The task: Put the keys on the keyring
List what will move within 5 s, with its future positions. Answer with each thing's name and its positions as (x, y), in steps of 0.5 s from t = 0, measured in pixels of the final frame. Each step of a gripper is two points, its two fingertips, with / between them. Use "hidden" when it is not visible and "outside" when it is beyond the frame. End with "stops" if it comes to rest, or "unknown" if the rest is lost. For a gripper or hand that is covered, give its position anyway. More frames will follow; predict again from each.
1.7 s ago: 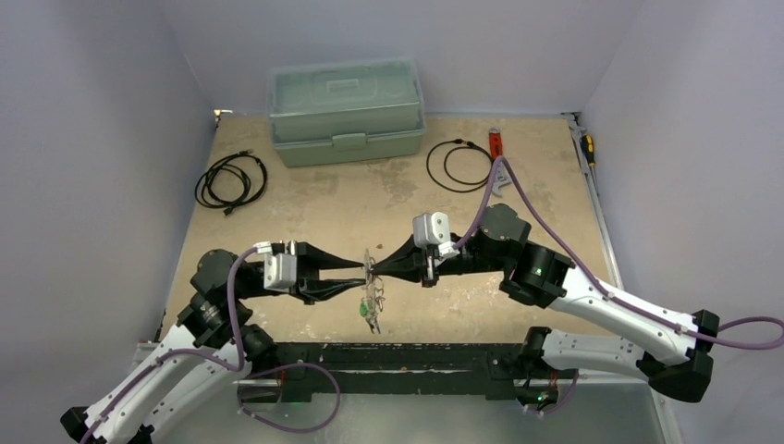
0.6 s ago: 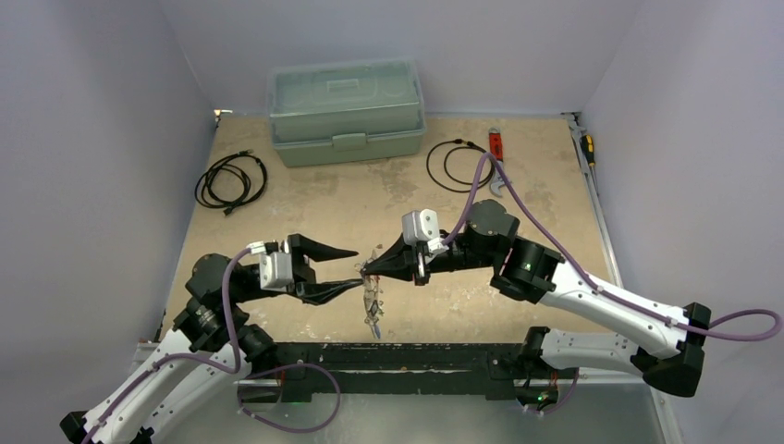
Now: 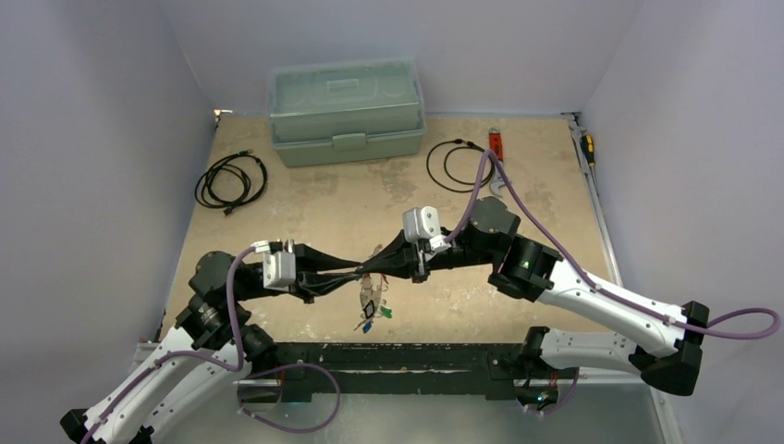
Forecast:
metal keyring with tagged keys: (372, 291) (371, 291) (370, 292) (372, 289) (372, 287) (371, 287) (384, 286) (380, 300) (382, 314) stops
robot's left gripper: (363, 264)/(364, 272) (363, 267)/(363, 270) (363, 266)/(364, 269) (365, 266)/(366, 269) (366, 266)/(367, 269) (366, 266)/(367, 269) (359, 255)/(363, 278) (364, 268)/(365, 289) (371, 281)/(370, 295) (372, 287)/(372, 297) (372, 290)/(372, 298)
robot's right gripper: (360, 267)/(360, 267) (358, 269)/(358, 269) (367, 269)/(366, 246) (364, 266)/(364, 250) (367, 266)/(367, 260) (367, 263)/(367, 263) (382, 263)/(382, 263) (385, 280)/(385, 280) (378, 296)/(378, 296) stops

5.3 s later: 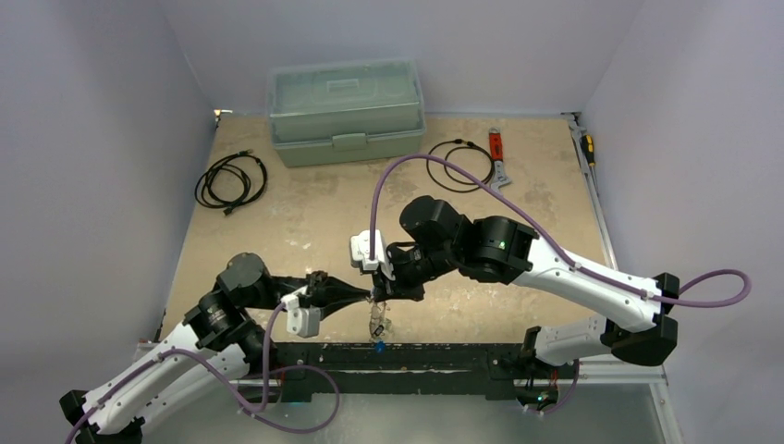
metal keyring with tagged keys: (379, 314) (372, 309) (358, 302) (353, 299) (359, 303) (365, 307) (366, 306) (367, 303) (371, 296) stops
robot's left gripper: (371, 294)/(371, 296) (367, 291)/(367, 293) (365, 280)/(365, 282) (365, 276)/(365, 278) (353, 264)/(358, 290) (356, 276)/(358, 297) (361, 282)/(362, 289) (362, 279)/(363, 282) stops
robot's right gripper: (374, 296)/(374, 296) (371, 287)/(371, 287) (358, 280)/(358, 280) (356, 271)/(356, 271) (366, 283)/(366, 283) (365, 286)/(365, 286) (361, 286)/(361, 286) (361, 288)/(361, 280) (364, 270)/(366, 249) (366, 277)/(367, 263) (366, 280)/(366, 264)

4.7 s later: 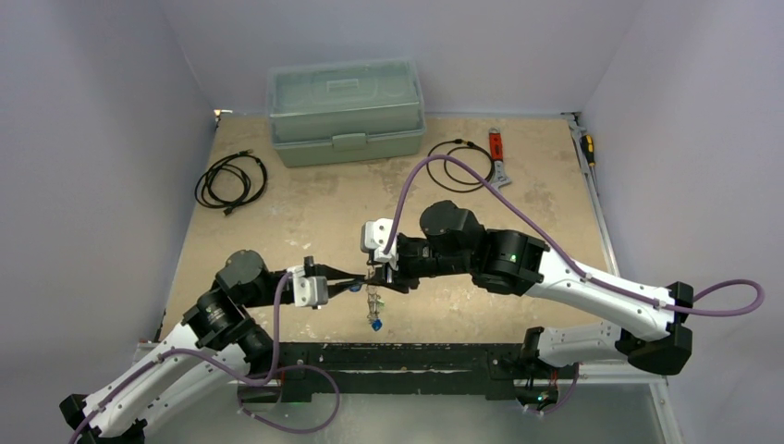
robot's left gripper: (367, 277)/(367, 279) (367, 275)/(367, 278) (366, 274)/(366, 277) (366, 274)/(366, 276) (366, 274)/(366, 276) (366, 274)/(366, 276) (365, 275)/(366, 277) (364, 268)/(366, 279) (353, 260)/(358, 280) (358, 267)/(361, 287) (361, 277)/(363, 293)
robot's right gripper: (366, 280)/(367, 264) (362, 280)/(363, 267) (362, 278)/(362, 269) (365, 276)/(365, 269) (364, 277)/(365, 268) (365, 275)/(365, 272) (363, 277)/(363, 271) (366, 274)/(366, 274) (382, 267)/(382, 267) (375, 278)/(375, 278) (369, 281)/(369, 281)

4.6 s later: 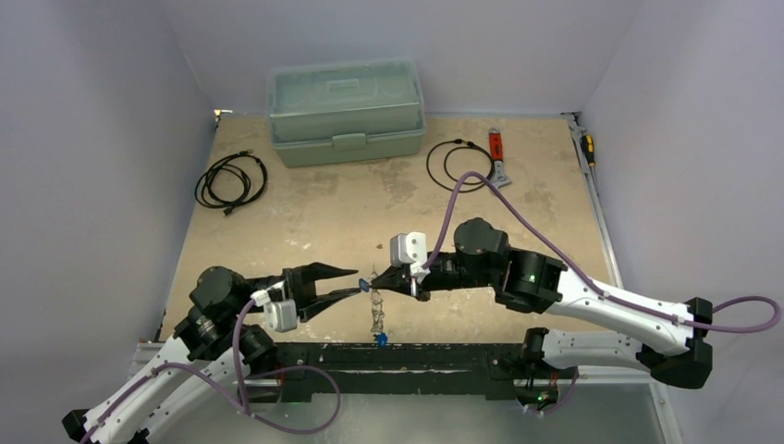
robot's right gripper: (371, 283)/(371, 283) (370, 281)/(370, 281) (367, 285)/(367, 285) (366, 280)/(366, 280) (362, 275)/(362, 275) (366, 276)/(366, 276) (360, 279)/(360, 279) (359, 283)/(359, 283) (361, 274)/(363, 253) (366, 279)/(367, 261) (366, 281)/(367, 265)

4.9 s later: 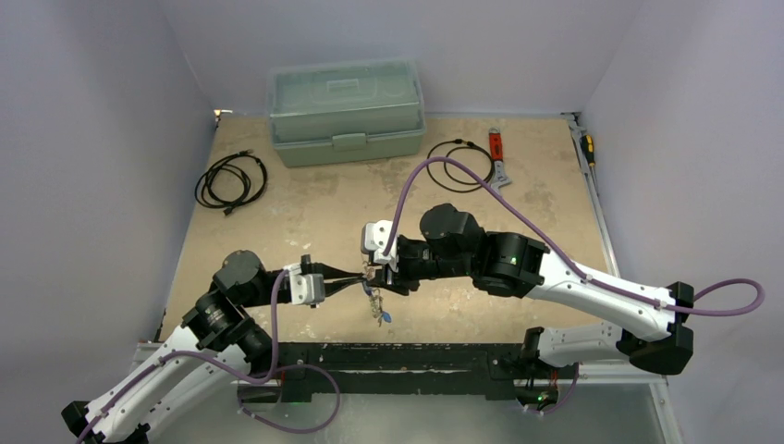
metal keyring with tagged keys: (374, 294) (378, 295) (381, 296) (379, 296) (372, 298) (373, 298) (374, 293) (379, 286) (378, 279) (375, 273) (382, 274)
robot's left gripper: (365, 275)/(365, 277) (365, 274)/(365, 277) (356, 262)/(360, 280) (356, 267)/(358, 282) (358, 275)/(359, 284) (360, 277)/(360, 286) (361, 277)/(361, 284) (361, 277)/(361, 279) (362, 267)/(363, 269) (361, 254)/(365, 275) (355, 246)/(362, 271)
robot's right gripper: (366, 282)/(367, 265) (361, 276)/(362, 272) (367, 275)/(367, 275) (371, 275)/(371, 275) (367, 276)/(367, 276) (363, 276)/(363, 276) (360, 276)/(360, 276) (359, 274)/(359, 274) (357, 256)/(357, 256) (360, 239)/(360, 239) (374, 237)/(374, 237)

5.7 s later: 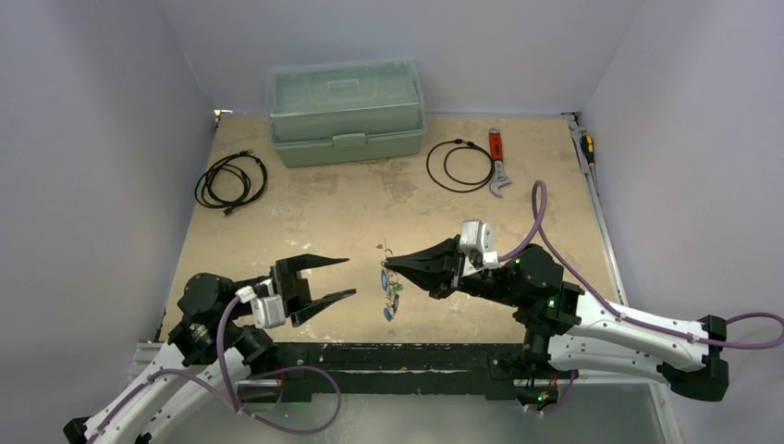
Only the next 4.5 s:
metal keyring with tagged keys: (390, 283) (369, 285) (375, 291) (374, 299) (373, 305) (369, 300) (372, 290) (392, 256) (415, 220) (421, 222)
robot's left gripper: (350, 260)/(355, 288) (365, 268)/(366, 295) (368, 258)/(371, 280) (365, 261)/(368, 288) (367, 278)/(367, 288) (366, 272)/(367, 282) (368, 263)/(370, 273) (380, 229)/(383, 237) (426, 175)/(430, 182) (392, 213)/(395, 219)
robot's right gripper: (385, 260)/(385, 260) (372, 260)/(372, 260) (366, 260)/(366, 260) (358, 266)/(358, 266) (359, 279)/(359, 279) (370, 277)/(370, 277) (366, 287)/(375, 252) (403, 258)/(423, 229) (458, 235)/(480, 216) (447, 240)/(470, 223)

